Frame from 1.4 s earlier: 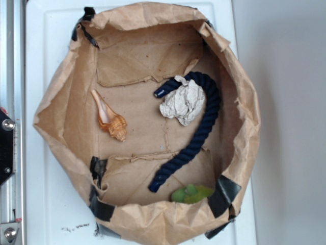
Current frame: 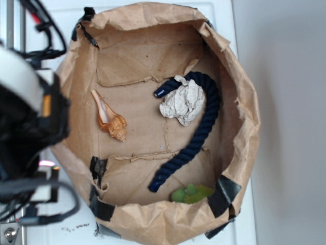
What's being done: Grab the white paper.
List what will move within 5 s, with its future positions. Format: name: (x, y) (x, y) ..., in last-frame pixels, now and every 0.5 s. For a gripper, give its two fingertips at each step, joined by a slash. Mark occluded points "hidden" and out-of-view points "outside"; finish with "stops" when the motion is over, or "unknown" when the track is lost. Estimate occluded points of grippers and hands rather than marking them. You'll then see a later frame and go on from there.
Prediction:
black robot gripper: (51, 92)/(51, 159) (91, 88)/(92, 155) (132, 84)/(132, 150) (149, 84)/(150, 149) (154, 88)/(155, 152) (161, 86)/(162, 147) (176, 92)/(170, 147) (191, 97)/(180, 149) (198, 102)/(184, 148) (186, 105)/(178, 150) (181, 83)/(179, 140)

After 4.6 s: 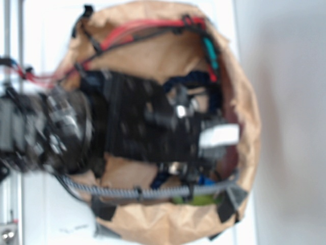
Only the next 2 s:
black robot gripper: (181, 105)/(176, 151) (180, 80)/(179, 139) (174, 75)/(175, 134) (170, 80)/(169, 135) (167, 87)/(163, 138)

